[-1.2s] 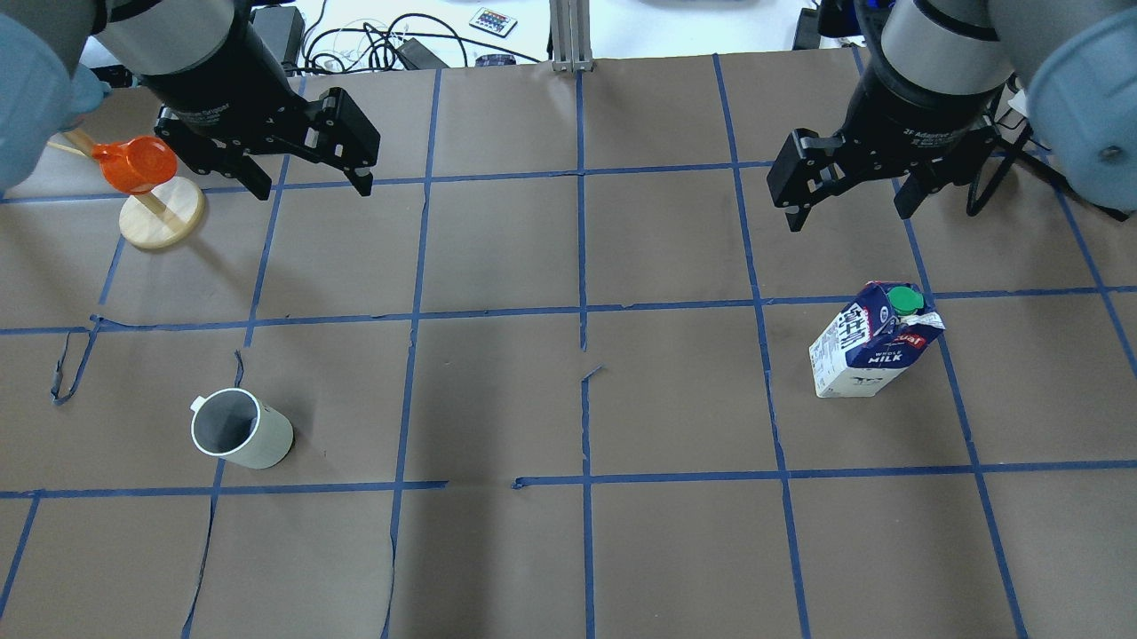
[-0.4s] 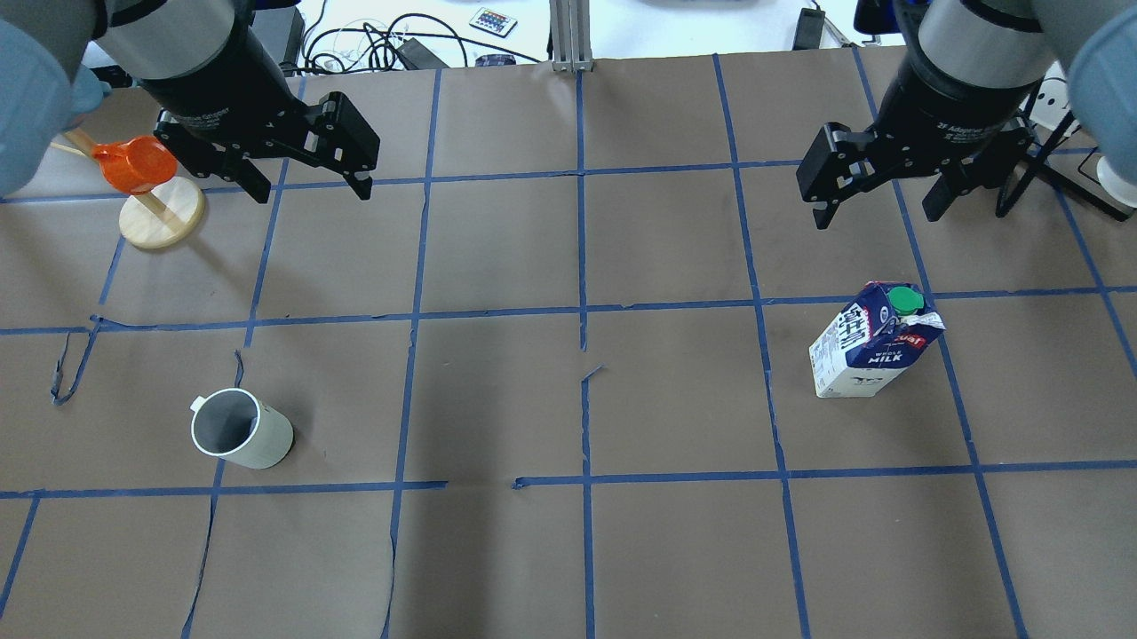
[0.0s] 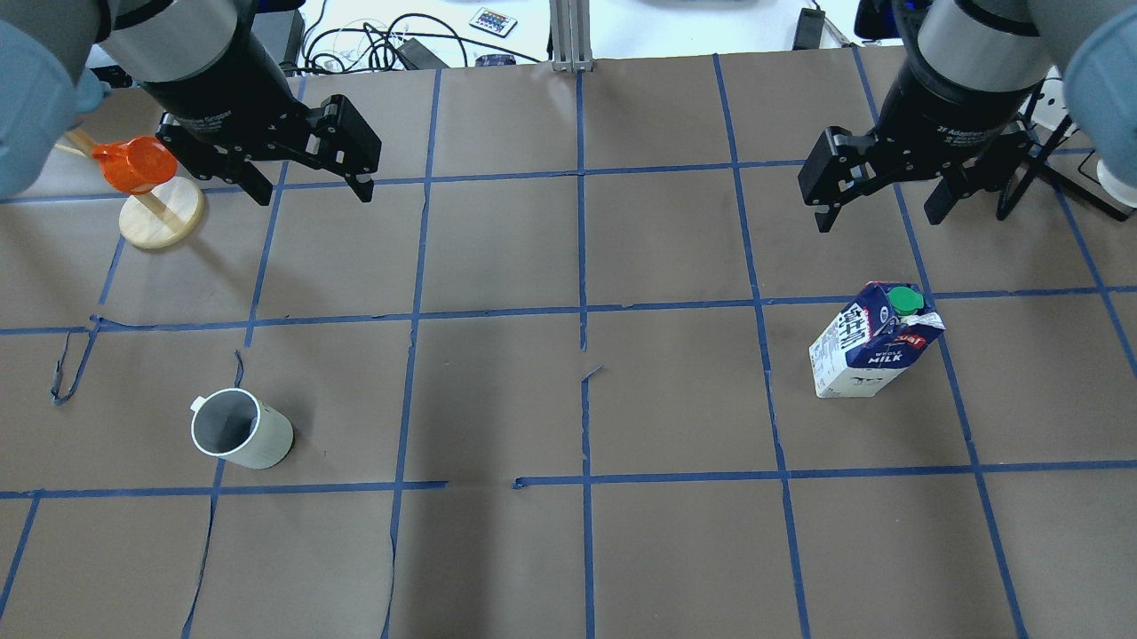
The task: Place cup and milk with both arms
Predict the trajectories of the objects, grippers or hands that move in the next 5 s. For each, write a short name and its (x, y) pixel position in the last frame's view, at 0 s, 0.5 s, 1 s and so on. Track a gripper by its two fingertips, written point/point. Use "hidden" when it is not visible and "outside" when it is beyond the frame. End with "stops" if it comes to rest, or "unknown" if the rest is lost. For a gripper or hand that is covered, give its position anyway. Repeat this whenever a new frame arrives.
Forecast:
white mug: (243, 430) (243, 430) (243, 430) (243, 430) (243, 430) (243, 430) (243, 430) (244, 433) (251, 416) (336, 371) (427, 353)
robot's left gripper: (273, 198)/(366, 193) (265, 221)/(359, 217) (264, 225)/(358, 221) (265, 223)/(359, 219) (255, 261)/(342, 258) (229, 353)/(299, 356) (225, 416)/(290, 421) (251, 441)/(289, 444) (269, 416)/(273, 416) (352, 356)/(356, 355) (488, 329)/(492, 328)
robot's right gripper: (824, 223)/(925, 216) (827, 222)/(927, 215) (826, 223)/(926, 217) (825, 221)/(925, 215) (829, 220)/(927, 215) (860, 208)/(954, 208) (848, 224)/(934, 222) (847, 261)/(928, 260) (852, 286)/(931, 286) (870, 292)/(942, 296) (871, 304)/(935, 308)

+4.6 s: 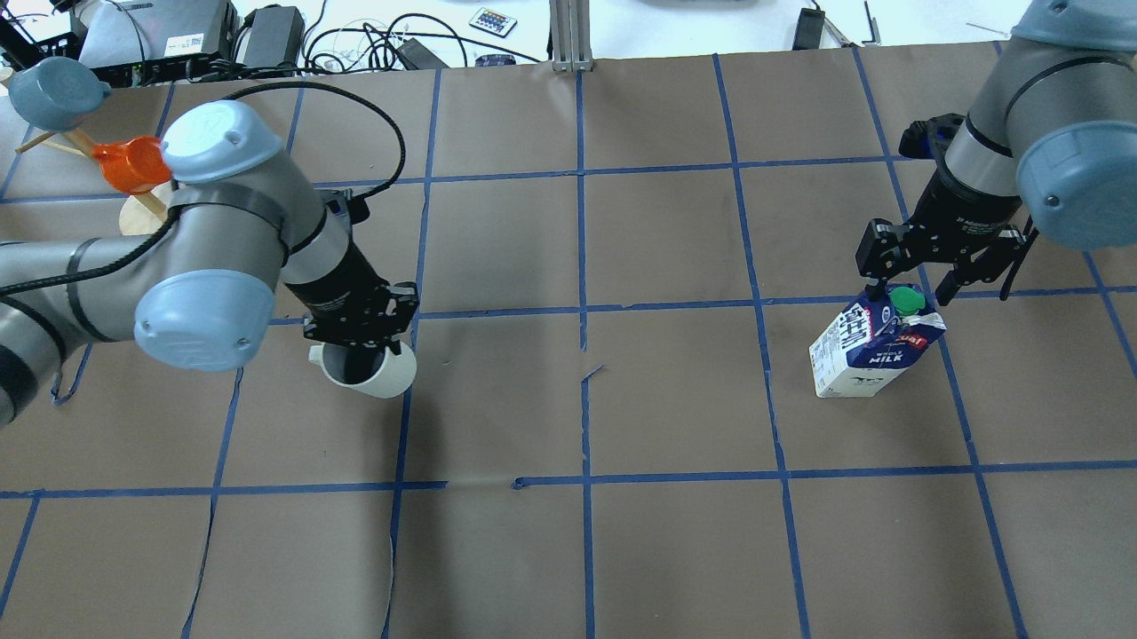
white mug: (366, 362) (446, 350) (510, 338) (575, 327) (586, 325) stops
blue and white milk carton: (872, 341) (873, 339) (879, 323) (885, 308) (833, 282) (766, 268) (703, 279) (671, 289) (665, 289) (659, 289) (656, 289)
robot's left gripper: (390, 349)/(394, 348) (519, 317)/(523, 316) (599, 302)/(602, 300) (600, 308)/(614, 303) (553, 266)/(614, 245) (470, 226)/(541, 219) (361, 220)/(443, 217) (307, 228)/(393, 222) (293, 225)/(381, 222) (284, 219)/(374, 214) (276, 216)/(367, 211)
robot's right gripper: (872, 294)/(939, 298) (871, 305)/(935, 310) (882, 307)/(920, 310) (891, 282)/(924, 284) (864, 238)/(896, 241) (760, 230)/(792, 233) (695, 245)/(726, 248) (665, 255)/(696, 259) (657, 256)/(688, 260) (647, 259)/(678, 262) (641, 241)/(710, 248)

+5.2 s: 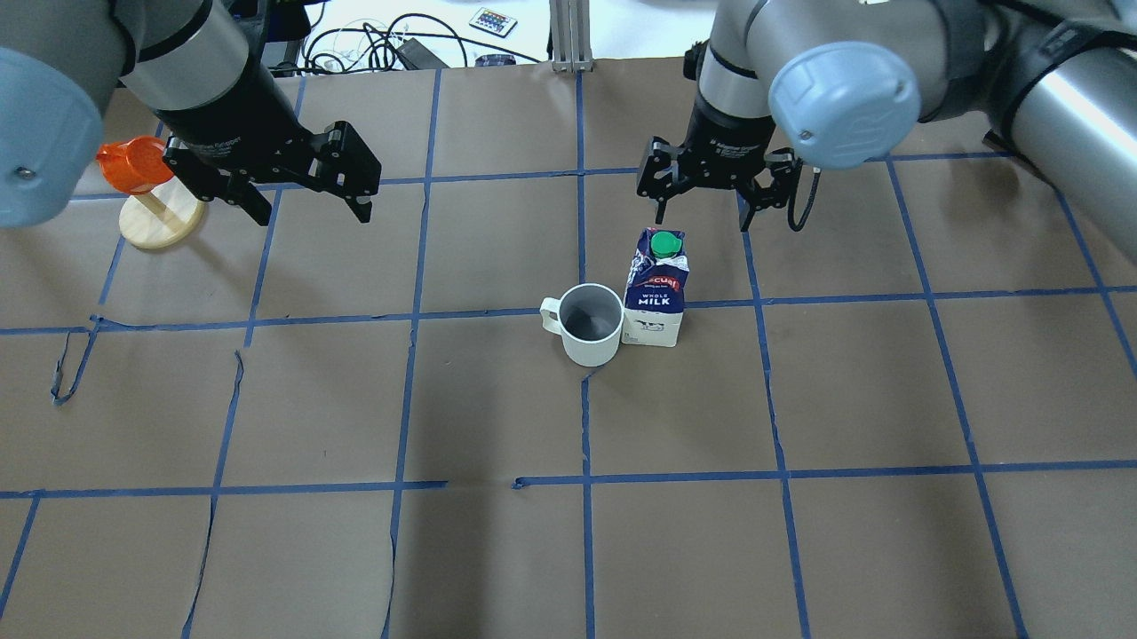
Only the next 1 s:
robot's right gripper: (664, 218)/(741, 225) (750, 185)/(838, 189) (766, 191)/(858, 195)

